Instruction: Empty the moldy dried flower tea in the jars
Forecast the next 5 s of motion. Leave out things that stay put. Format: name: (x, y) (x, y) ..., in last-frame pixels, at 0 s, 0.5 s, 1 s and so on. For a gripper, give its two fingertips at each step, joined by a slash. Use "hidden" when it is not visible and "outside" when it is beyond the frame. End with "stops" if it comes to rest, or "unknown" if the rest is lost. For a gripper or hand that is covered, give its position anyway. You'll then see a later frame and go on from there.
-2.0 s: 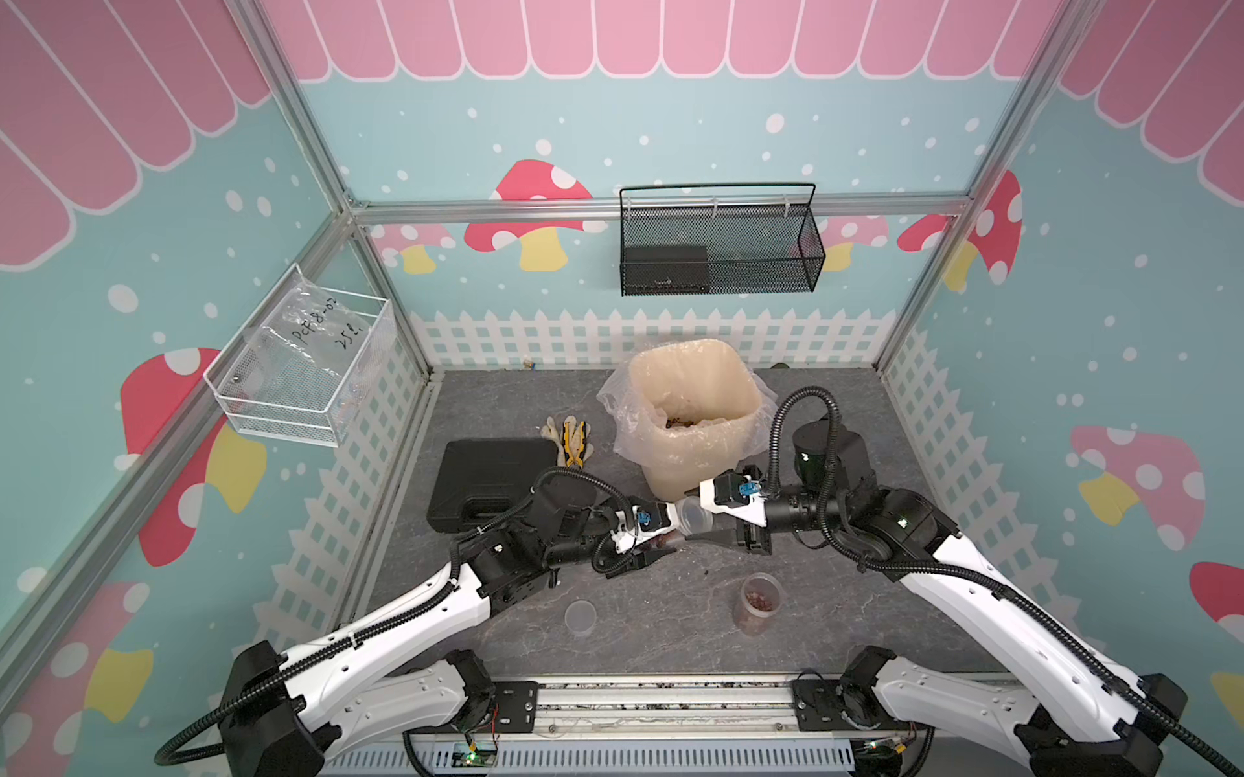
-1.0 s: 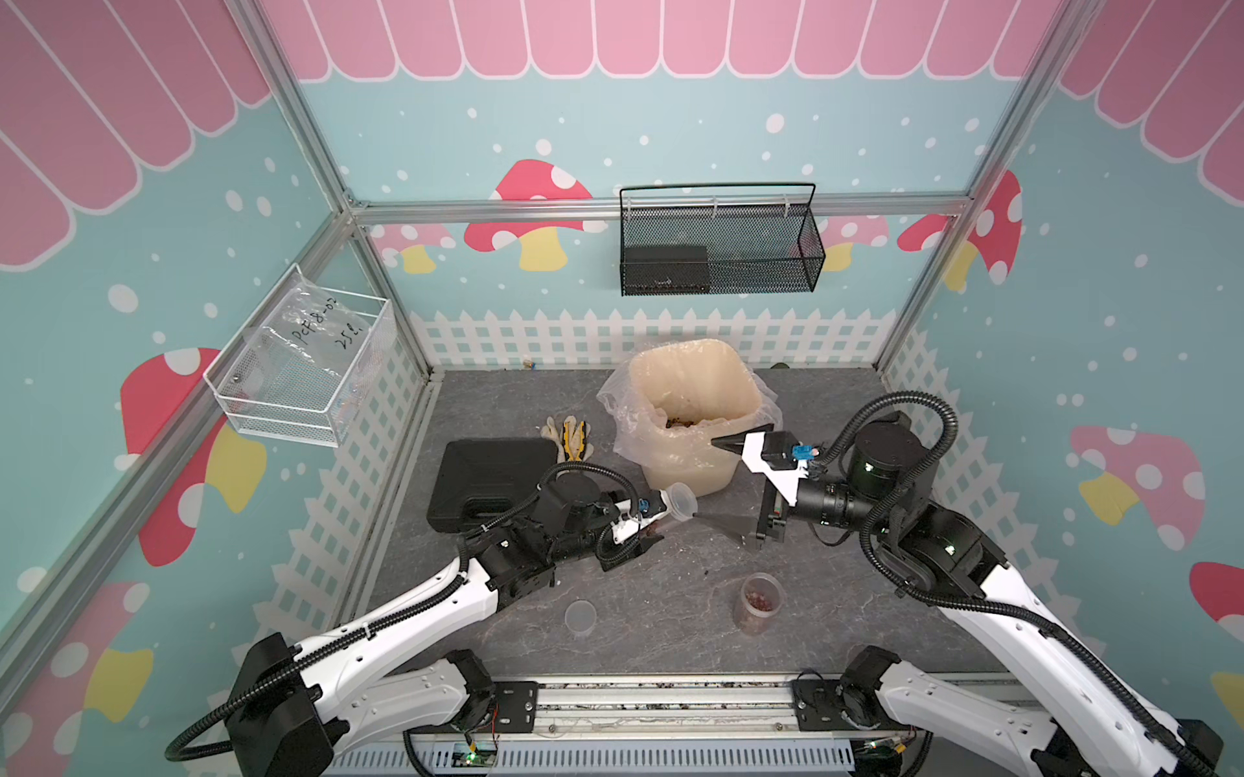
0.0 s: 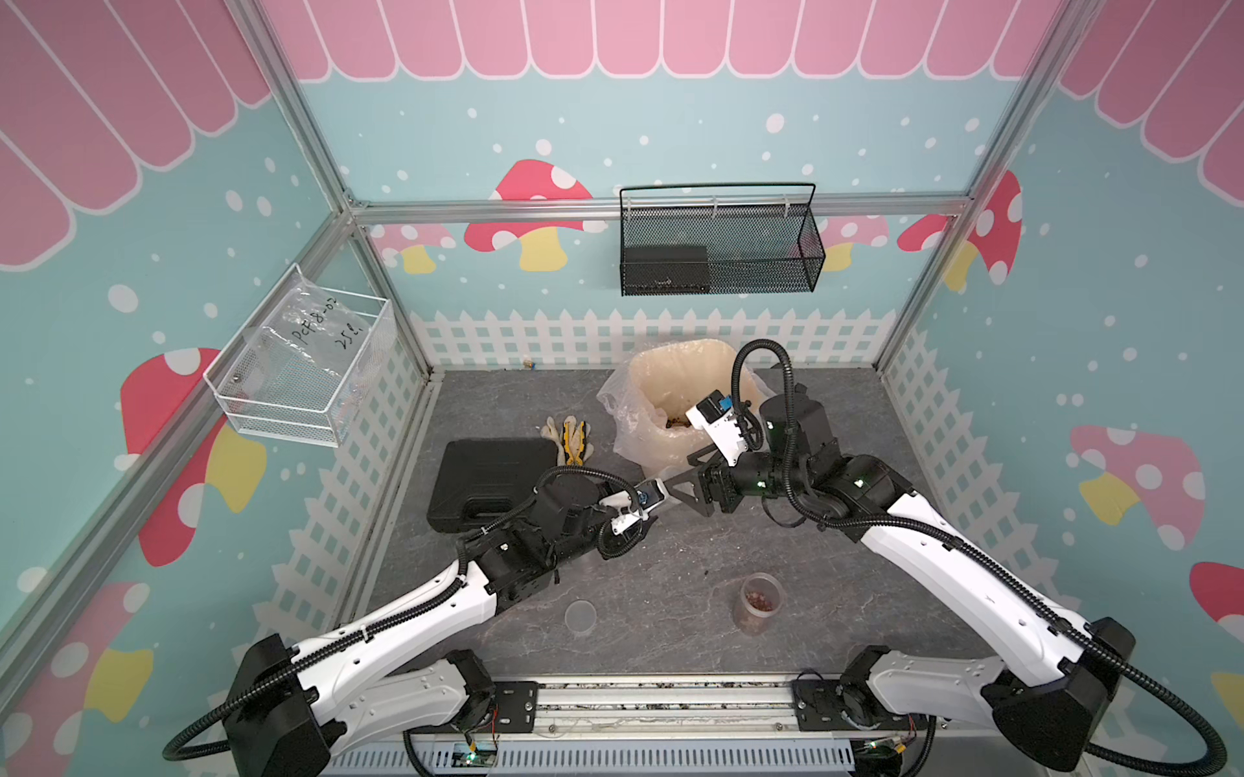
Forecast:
clear jar of dried flower tea: (655, 503) (653, 503) (653, 505) (653, 509) (662, 523) (660, 522) (657, 512) (655, 513) (653, 517) (662, 528) (664, 527)
clear round jar lid: (674, 486) (672, 486) (671, 486) (671, 491) (683, 511) (680, 508) (677, 498) (674, 497) (671, 499) (683, 514) (686, 513)
robot's left gripper: (641, 487)/(656, 517) (637, 489)/(651, 518) (635, 490)/(649, 519) (637, 493)/(652, 523) (653, 515)/(662, 547) (648, 505)/(659, 536) (643, 495)/(657, 525) (641, 495)/(655, 525) (641, 501)/(654, 532) (656, 518)/(665, 551) (657, 516)/(667, 548)
robot's right gripper: (667, 483)/(694, 456) (665, 486)/(676, 472) (662, 500)/(685, 471) (664, 506)/(674, 484) (684, 532)/(682, 499) (683, 533)/(689, 466) (668, 481)/(695, 448) (663, 493)/(685, 469) (667, 508)/(687, 473) (673, 536)/(681, 487) (669, 534)/(674, 495)

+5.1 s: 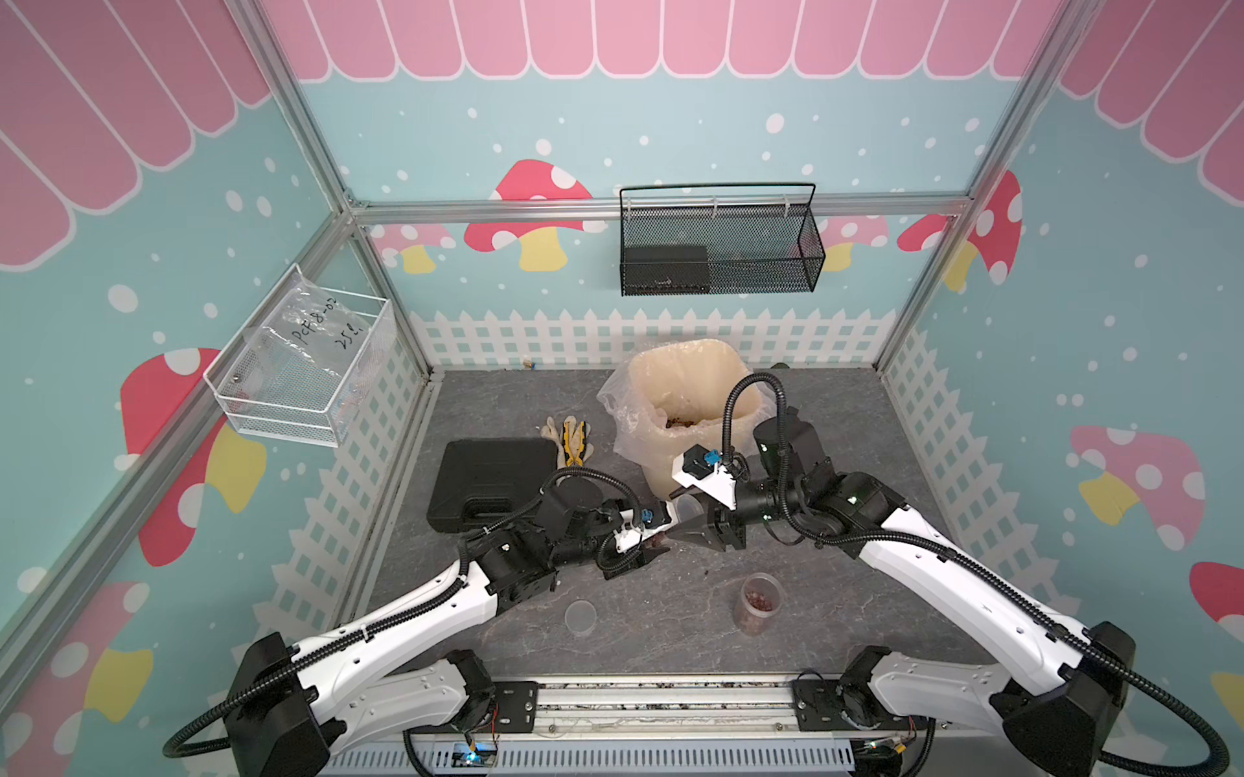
clear round jar lid: (686, 513) (688, 511) (692, 509) (692, 511) (692, 511) (685, 495) (678, 485) (679, 487) (696, 513) (692, 514) (680, 495)
robot's left gripper: (657, 515)/(666, 548) (656, 514)/(666, 546) (656, 502)/(672, 549) (658, 508)/(672, 552) (662, 515)/(671, 547) (650, 499)/(663, 529) (639, 483)/(654, 512) (637, 481)/(652, 510) (664, 508)/(672, 541) (657, 511)/(666, 543) (640, 490)/(654, 519)
robot's right gripper: (667, 532)/(671, 500) (667, 530)/(671, 501) (676, 530)/(679, 499) (677, 529)/(681, 498) (675, 530)/(680, 499) (686, 520)/(703, 469) (664, 488)/(690, 463) (665, 491)/(679, 473) (691, 531)/(692, 495) (687, 539)/(691, 469) (672, 484)/(705, 443)

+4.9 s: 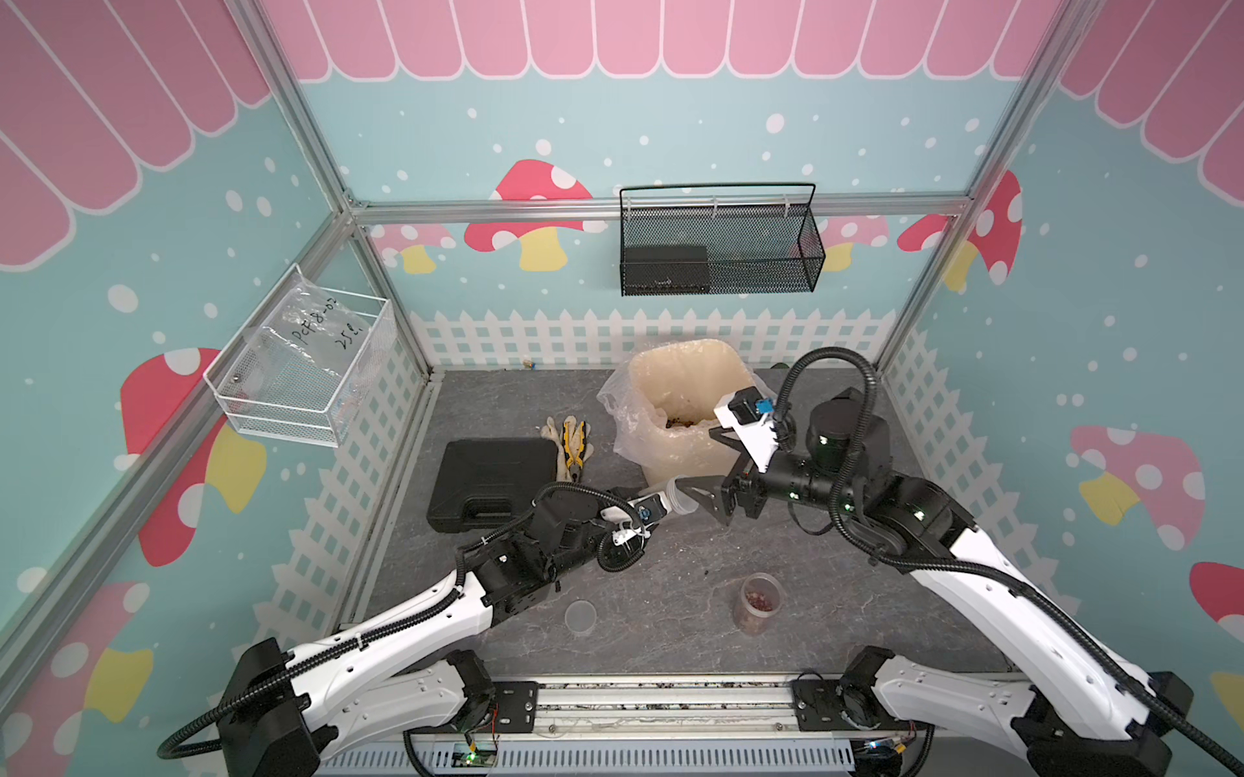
clear jar of dried flower tea: (659, 511) (657, 508) (656, 505) (658, 507) (649, 492) (625, 456) (617, 447) (611, 445) (608, 442) (619, 433) (641, 418)
clear round jar lid: (680, 495) (677, 490) (675, 487) (680, 493) (698, 513) (680, 547) (654, 580) (643, 599) (640, 607) stops
robot's left gripper: (641, 492)/(655, 521) (638, 487)/(652, 516) (636, 487)/(651, 515) (641, 492)/(654, 522) (634, 481)/(650, 509) (606, 445)/(632, 468) (599, 441)/(626, 462) (596, 438)/(623, 459) (591, 436)/(619, 457) (585, 432)/(613, 453) (598, 394)/(623, 417)
robot's right gripper: (678, 482)/(709, 436) (667, 495)/(694, 467) (665, 499)/(680, 479) (687, 508)/(689, 474) (698, 526)/(702, 493) (676, 564)/(679, 536) (649, 602)/(649, 571) (644, 620)/(643, 589) (637, 630)/(636, 593) (629, 615)/(629, 566) (651, 569)/(675, 512)

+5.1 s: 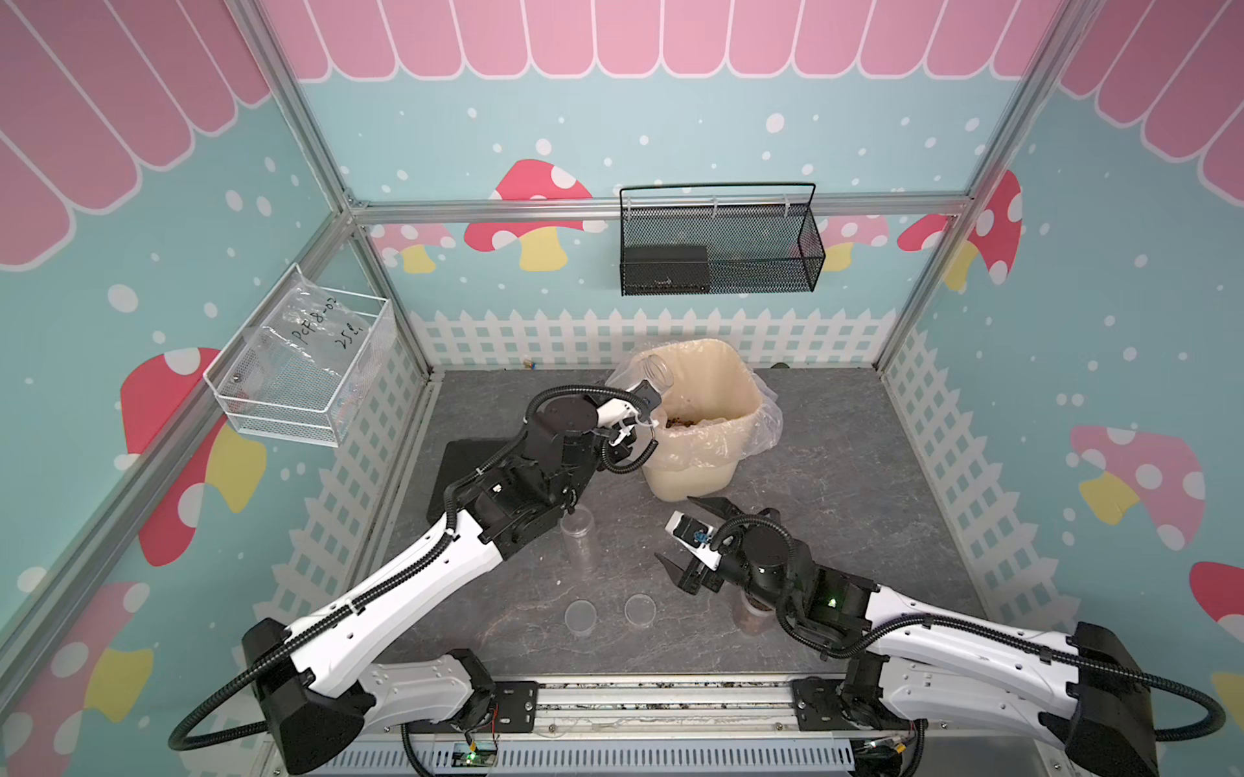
clear jar of dried flower tea: (645, 416) (672, 395) (676, 390) (677, 394) (678, 397) stops
robot's left gripper: (603, 384)/(626, 409) (626, 344)/(637, 373) (629, 330)/(630, 359) (642, 328)/(635, 355) (646, 318)/(635, 343) (649, 322)/(635, 345) (646, 330)/(632, 352) (646, 335)/(631, 357) (650, 336)/(636, 357) (636, 342)/(628, 369) (640, 349)/(635, 377)
robot's right gripper: (657, 554)/(688, 501) (701, 515)/(750, 479) (725, 497)/(778, 468) (715, 503)/(760, 473) (714, 504)/(758, 473) (712, 506)/(756, 474) (709, 508)/(753, 476) (707, 511)/(748, 478) (705, 511)/(747, 478) (714, 451)/(754, 427) (715, 381)/(731, 384)

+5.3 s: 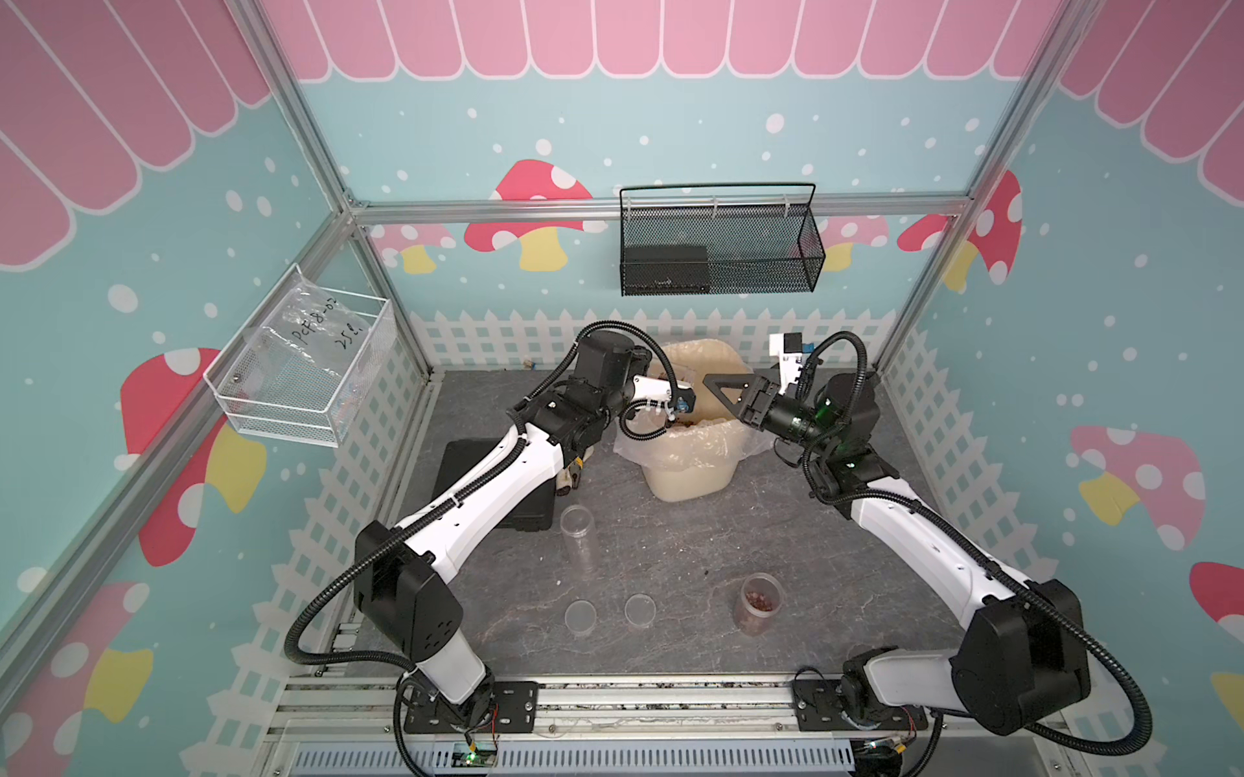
clear jar of dried flower tea: (673, 400) (675, 397) (677, 395) (678, 392) (676, 379) (667, 362) (667, 359) (672, 361) (676, 363) (678, 367) (669, 363)
robot's left gripper: (641, 350)/(637, 378) (644, 348)/(640, 376) (646, 348)/(642, 376) (647, 345)/(644, 373) (641, 328)/(646, 374) (602, 324)/(647, 373) (593, 349)/(633, 334) (632, 364)/(653, 330) (651, 364)/(663, 332) (661, 360)/(668, 338) (650, 356)/(662, 336)

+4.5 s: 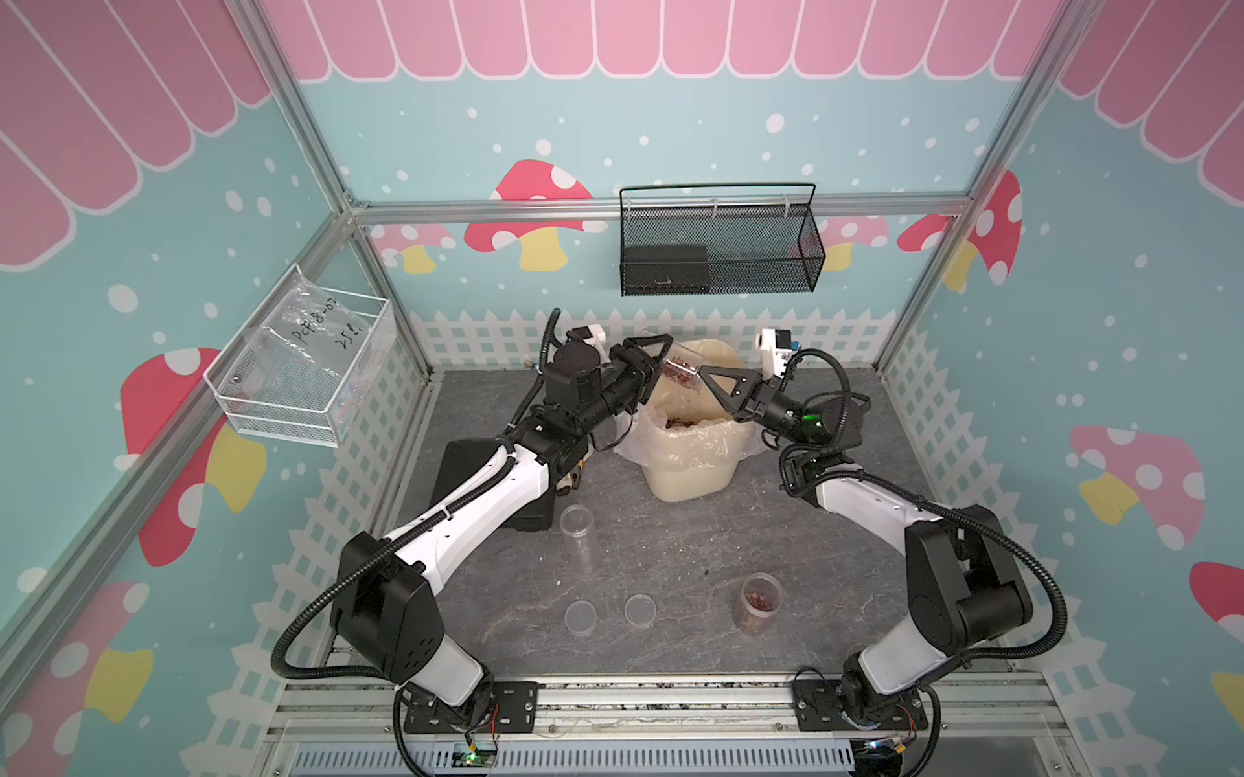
clear jar of dried flower tea: (678, 367) (669, 363) (656, 336) (673, 335) (684, 339) (686, 339) (685, 336) (676, 339) (671, 346) (675, 359) (681, 371)
robot's left gripper: (661, 360)/(668, 338) (650, 356)/(662, 336) (634, 322)/(656, 309) (667, 350)/(696, 353) (669, 343)/(699, 348) (671, 350)/(701, 354) (679, 353)/(707, 355) (678, 350)/(707, 351) (652, 335)/(666, 317) (664, 362)/(666, 338) (669, 369)/(669, 345)
robot's right gripper: (702, 369)/(701, 370) (707, 371)/(701, 375) (721, 369)/(724, 368) (743, 383)/(773, 376) (742, 392)/(774, 384) (742, 403)/(775, 392) (743, 406)/(777, 394) (743, 407)/(777, 396) (738, 407)/(767, 397) (733, 400)/(752, 393) (715, 388)/(731, 381)

